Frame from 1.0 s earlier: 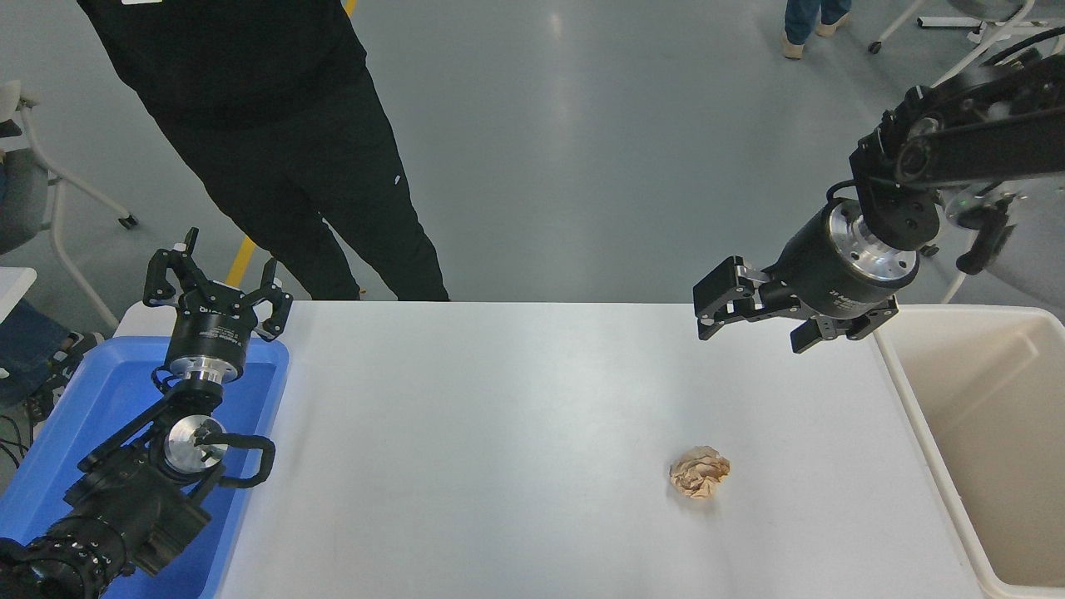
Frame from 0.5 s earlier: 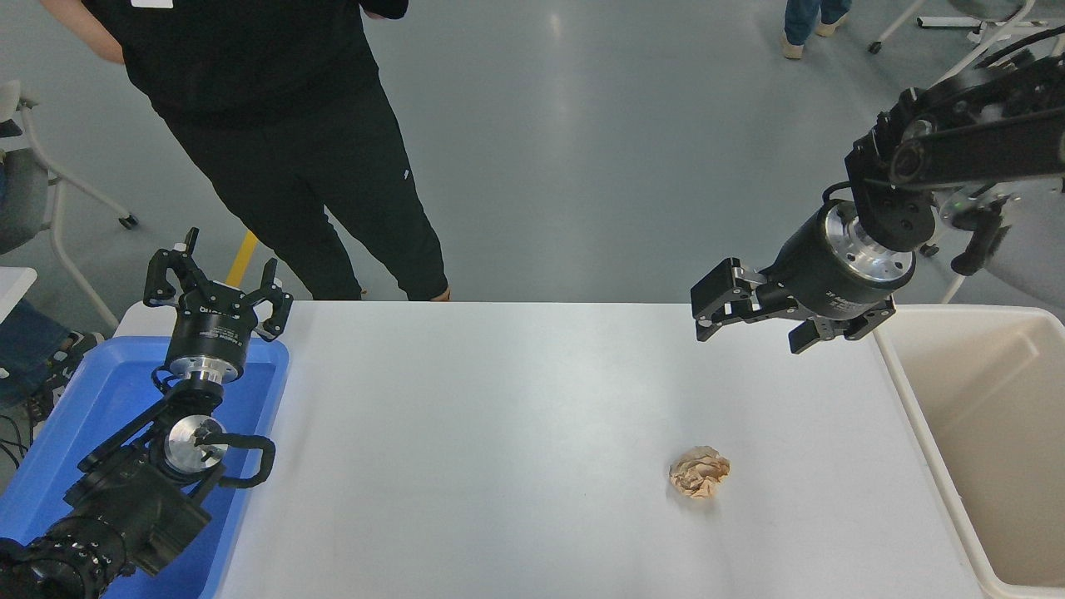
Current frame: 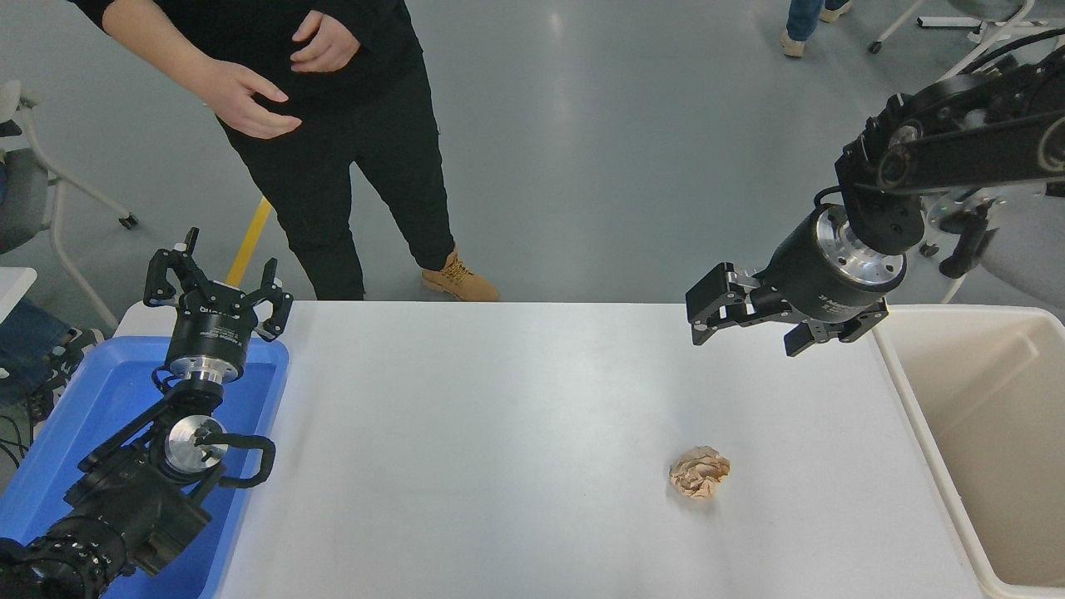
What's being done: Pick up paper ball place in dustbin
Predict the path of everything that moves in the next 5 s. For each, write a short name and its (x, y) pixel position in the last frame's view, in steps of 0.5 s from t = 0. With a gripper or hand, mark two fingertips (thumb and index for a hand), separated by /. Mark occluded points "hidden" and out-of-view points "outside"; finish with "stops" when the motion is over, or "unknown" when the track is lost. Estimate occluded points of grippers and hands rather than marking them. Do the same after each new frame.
crumpled brown paper ball: (701, 473) (701, 473) (701, 473) (701, 473) (701, 473) (701, 473) (701, 473) (700, 475) (713, 451) (750, 385) (817, 270)
human hand on the left: (286, 98)/(299, 123) (418, 164)/(413, 181) (521, 165)/(516, 182) (633, 169)/(627, 187) (594, 168)/(578, 194) (573, 137)/(560, 155) (479, 111)/(468, 132) (394, 119)/(383, 138) (301, 135)/(293, 151) outside (379, 2)/(378, 22)
human hand on the right: (295, 38)/(291, 58) outside outside outside outside outside outside outside outside outside (586, 27)/(599, 42)
robot's right gripper: (704, 336)/(789, 347) (707, 329)/(790, 342) (716, 360)/(797, 374) (715, 398)/(791, 413) (704, 412)/(777, 426) (690, 424)/(761, 438) (677, 438)/(742, 456) (685, 461)/(742, 480) (705, 474)/(705, 474) (743, 387)/(743, 387) (808, 271)/(808, 271)

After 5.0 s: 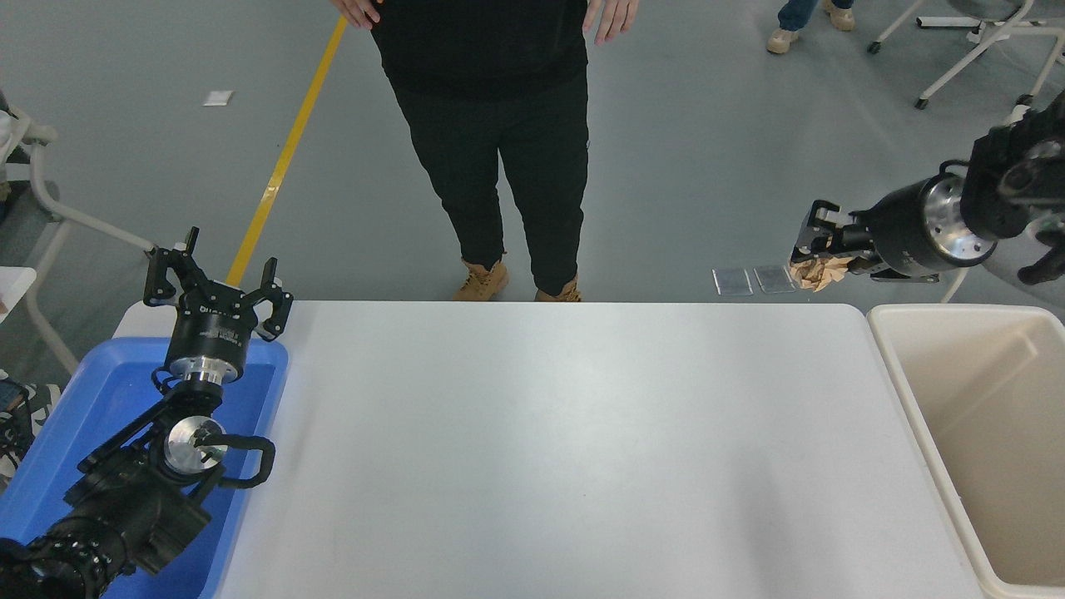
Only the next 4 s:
crumpled brown paper ball: (819, 268) (862, 223) (1002, 253) hidden hidden (960, 496) hidden hidden hidden
human hand on the left: (379, 2)/(378, 22) (416, 0)/(421, 18) (463, 0)/(485, 36) (486, 0)/(511, 25) (484, 0)/(509, 23) (482, 0)/(512, 32) (501, 9)/(536, 39) (574, 57)/(617, 85) (667, 89)/(716, 127)
human hand on the right: (586, 27)/(599, 42) (592, 10)/(599, 22) (661, 3)/(656, 25) (684, 2)/(679, 22) (686, 5)/(679, 30) (684, 3)/(679, 25) outside outside outside
robot's right gripper: (809, 269)/(809, 269) (853, 216)/(853, 216) (992, 239)/(992, 239) outside outside outside (1046, 294)/outside (910, 196)/(957, 249) (809, 232)/(879, 269)

